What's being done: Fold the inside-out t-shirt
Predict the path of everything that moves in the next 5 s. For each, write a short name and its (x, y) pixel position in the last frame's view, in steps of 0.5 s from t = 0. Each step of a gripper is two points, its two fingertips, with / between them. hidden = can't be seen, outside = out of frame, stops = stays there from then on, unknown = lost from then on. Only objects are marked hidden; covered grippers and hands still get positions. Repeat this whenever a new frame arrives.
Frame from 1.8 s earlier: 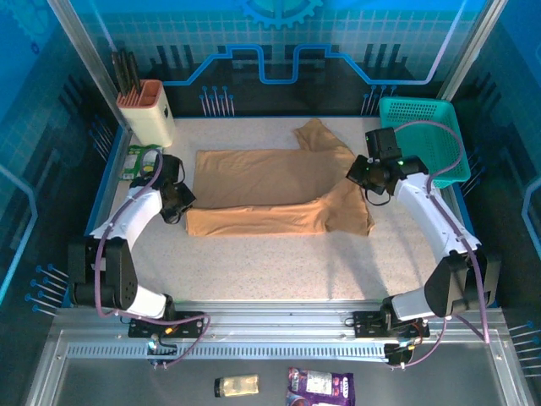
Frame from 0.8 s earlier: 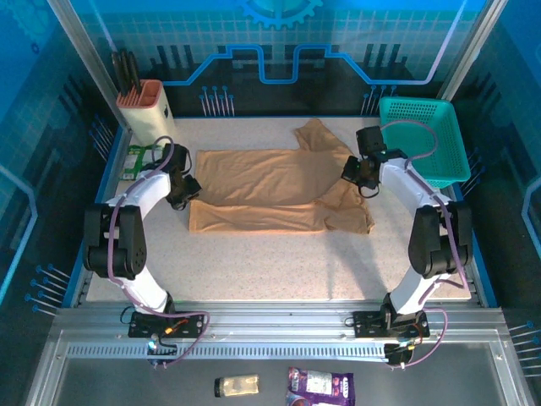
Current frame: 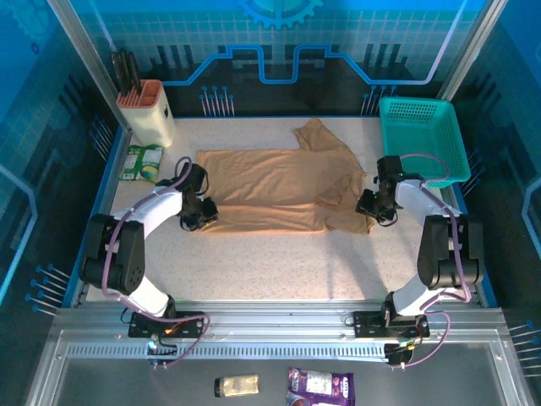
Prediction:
tan t-shirt: (285, 188) (285, 188) (285, 187) (285, 186) (284, 187) (283, 187) (283, 187) (285, 191) (287, 201) (287, 206) (287, 206)
robot's left gripper: (210, 222)/(213, 221) (207, 230)/(209, 229) (205, 230)/(207, 229) (205, 230)/(206, 229) (204, 230)/(205, 230) (202, 231)/(204, 230) (202, 231)/(204, 230) (200, 231)/(202, 230) (198, 237)/(200, 236) (197, 231)/(200, 228) (198, 241)/(200, 240)
robot's right gripper: (360, 212)/(369, 216) (362, 216)/(363, 216) (365, 205)/(365, 205) (364, 199)/(364, 199) (363, 197)/(371, 198) (375, 218)/(382, 221) (369, 222)/(374, 227) (374, 228)/(375, 228) (378, 248)/(379, 248) (371, 233)/(377, 239) (353, 236)/(359, 241)

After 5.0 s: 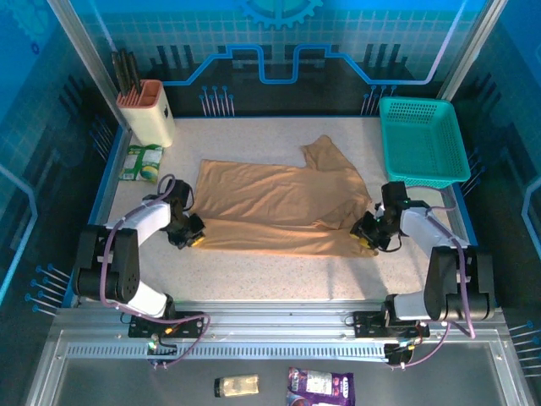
robot's left gripper: (198, 241)/(200, 240) (196, 247)/(198, 245) (202, 223)/(206, 220) (204, 220)/(208, 217) (204, 221)/(208, 217) (204, 221)/(208, 217) (204, 222)/(207, 219) (204, 223)/(207, 220) (205, 228)/(208, 225) (201, 239)/(205, 236) (199, 239)/(203, 236)
robot's right gripper: (353, 235)/(359, 241) (362, 242)/(370, 249) (342, 219)/(350, 223) (330, 226)/(339, 230) (331, 224)/(339, 228) (330, 217)/(331, 217) (317, 203)/(317, 203) (310, 196)/(312, 197) (317, 193)/(328, 197) (333, 208)/(351, 218) (323, 201)/(338, 208)

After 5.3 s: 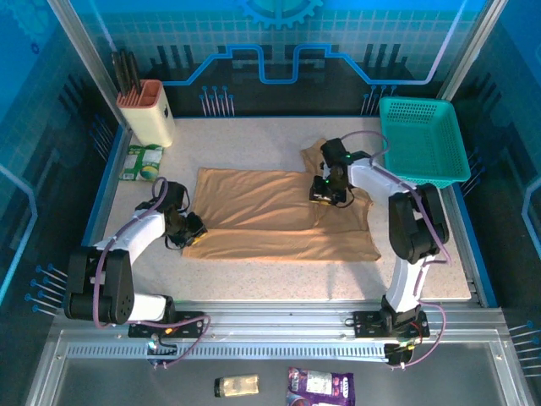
robot's left gripper: (200, 237)/(203, 234) (200, 237)/(203, 234) (200, 237)/(203, 234) (199, 238)/(203, 235) (199, 238)/(203, 235) (194, 251)/(198, 248) (187, 238)/(192, 234) (192, 187)/(199, 184) (198, 167)/(204, 166) (196, 172)/(202, 171) (196, 172)/(203, 172)
robot's right gripper: (314, 200)/(321, 202) (318, 208)/(323, 208) (319, 208)/(319, 208) (316, 205)/(317, 205) (306, 201)/(317, 202) (328, 196)/(342, 199) (340, 183)/(352, 186) (338, 160)/(347, 160) (340, 160)/(349, 160) (341, 161)/(350, 161) (337, 157)/(346, 157)

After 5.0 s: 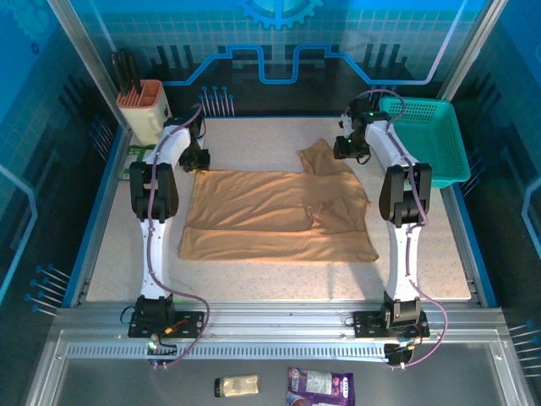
tan t-shirt: (282, 212) (282, 212) (282, 212) (282, 212) (282, 212) (282, 212) (281, 213) (279, 217) (278, 222) (278, 227) (278, 229)
robot's left gripper: (196, 172)/(203, 172) (196, 173)/(203, 173) (196, 169)/(204, 168) (197, 172)/(204, 171) (197, 173)/(204, 173) (199, 172)/(199, 172) (194, 171)/(194, 171) (189, 177)/(189, 177) (187, 183)/(187, 183) (187, 206)/(189, 206) (181, 212)/(189, 209)
robot's right gripper: (338, 157)/(346, 157) (332, 151)/(341, 150) (333, 157)/(336, 156) (334, 157)/(335, 156) (334, 157)/(335, 156) (337, 158)/(338, 158) (344, 153)/(345, 153) (350, 167)/(351, 167) (354, 178)/(355, 178) (353, 203)/(353, 203) (351, 214)/(361, 216)

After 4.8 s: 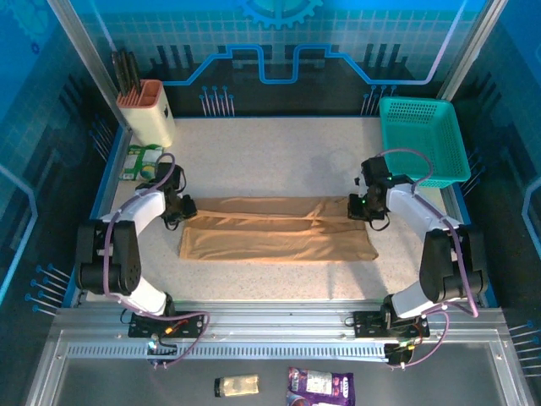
robot's left gripper: (184, 217)/(191, 214) (185, 209)/(194, 206) (195, 221)/(204, 219) (193, 224)/(202, 222) (187, 212)/(195, 208) (193, 209)/(197, 207) (191, 202)/(195, 200) (191, 201)/(195, 199) (206, 197)/(211, 195) (246, 205)/(252, 204) (253, 209)/(259, 208)
robot's right gripper: (351, 216)/(355, 216) (343, 207)/(354, 209) (291, 211)/(298, 211) (300, 224)/(304, 224) (308, 215)/(314, 215) (324, 215)/(334, 213) (322, 202)/(328, 201) (329, 206)/(329, 206) (323, 235)/(331, 236) (331, 209)/(340, 210) (334, 213)/(334, 213)

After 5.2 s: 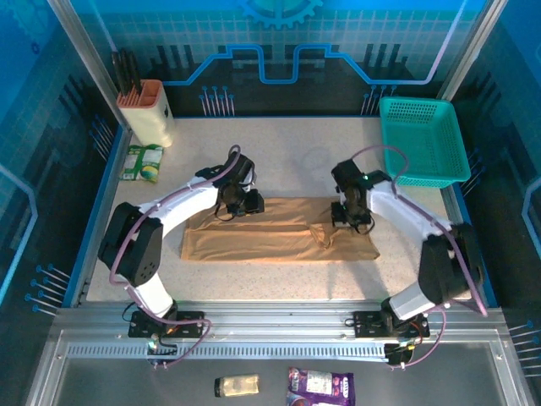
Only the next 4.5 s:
robot's left gripper: (255, 212)/(261, 211) (284, 216)/(290, 216) (312, 241)/(320, 242) (315, 246)/(324, 246) (317, 247)/(325, 247) (322, 245)/(322, 245) (317, 239)/(317, 239) (312, 249)/(314, 249) (290, 238)/(297, 237) (225, 214)/(229, 212)
robot's right gripper: (342, 226)/(343, 226) (349, 241)/(359, 243) (350, 243)/(350, 243) (349, 242)/(349, 242) (349, 242)/(350, 243) (351, 244)/(351, 244) (354, 247)/(354, 247) (350, 254)/(359, 257) (352, 239)/(362, 242) (356, 208)/(362, 210)

